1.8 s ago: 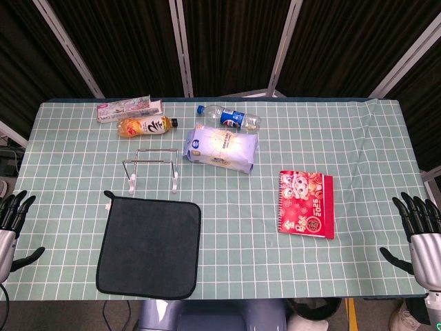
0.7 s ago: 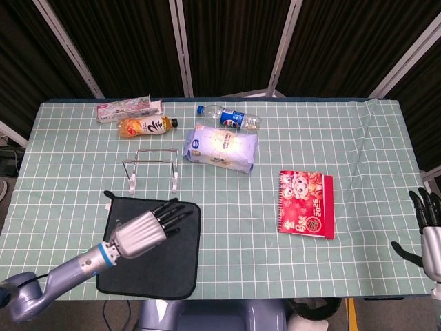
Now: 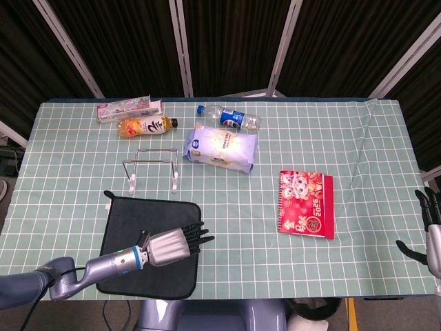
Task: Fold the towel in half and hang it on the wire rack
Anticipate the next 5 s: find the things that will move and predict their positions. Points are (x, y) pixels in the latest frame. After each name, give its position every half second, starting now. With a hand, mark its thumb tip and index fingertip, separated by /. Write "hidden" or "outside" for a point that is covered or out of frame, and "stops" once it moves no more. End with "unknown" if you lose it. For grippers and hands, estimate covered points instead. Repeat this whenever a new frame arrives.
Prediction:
gray and blue towel: (150, 248) (150, 248) (150, 248) (150, 248) (149, 248) (147, 247) (144, 246) (139, 246) (134, 246) (131, 246) (129, 246)
left robot hand: (199, 251)/(214, 237) (203, 252)/(216, 239) (205, 249)/(218, 236) (205, 249)/(219, 235) (204, 249)/(219, 234) (201, 247)/(217, 232) (186, 245)/(202, 229) (162, 243)/(179, 225) (146, 241)/(163, 222) (135, 241)/(152, 222) (126, 240)/(142, 220)

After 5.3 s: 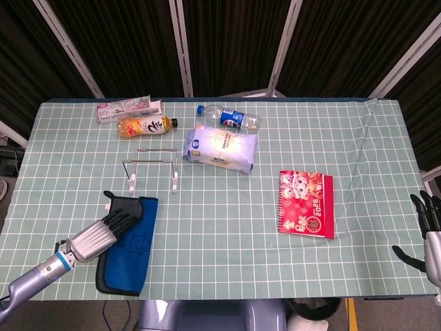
left robot hand: (121, 239)/(137, 219) (118, 237)/(134, 217) (111, 240)/(128, 218) (86, 257)/(113, 223) (91, 278)/(118, 239) (100, 283)/(124, 249) (103, 283)/(126, 250) (105, 283)/(128, 250) stops

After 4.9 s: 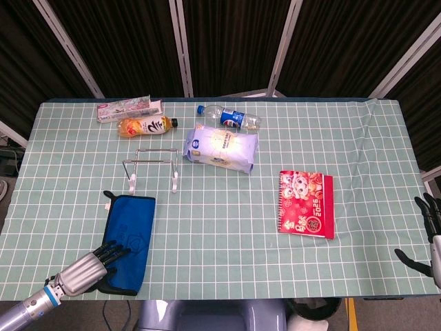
left robot hand: (109, 282)/(131, 250) (105, 282)/(127, 250) (101, 283)/(124, 252) (96, 278)/(120, 246) (96, 260)/(121, 221) (120, 214)/(136, 170) (141, 208)/(152, 182) (143, 208)/(151, 187) (144, 210)/(152, 193) (146, 210)/(151, 198) (147, 209)/(153, 198)

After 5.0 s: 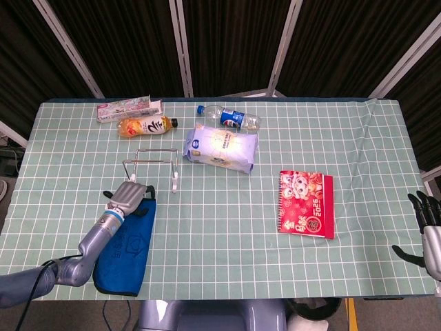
gray and blue towel: (125, 247) (125, 248) (125, 248) (126, 240) (130, 221) (136, 188) (144, 166) (147, 165) (149, 163) stops
left robot hand: (147, 209)/(153, 198) (146, 209)/(149, 201) (145, 212)/(148, 205) (139, 206)/(142, 199) (127, 193)/(129, 185) (125, 169)/(130, 161) (135, 147)/(141, 138) (143, 141)/(148, 132) (151, 133)/(157, 126) (157, 130)/(162, 123) (157, 135)/(163, 128)

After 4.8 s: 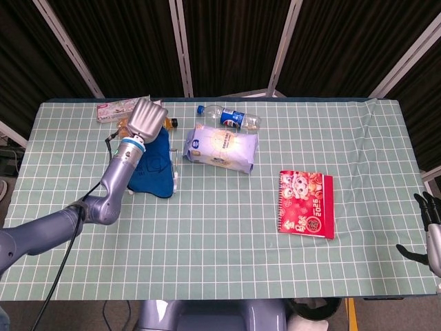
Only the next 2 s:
gray and blue towel: (151, 162) (151, 165) (150, 169) (147, 173) (147, 173)
left robot hand: (157, 132)/(163, 126) (157, 139)/(163, 132) (153, 146)/(162, 123) (142, 149)/(151, 102) (133, 147)/(136, 98)

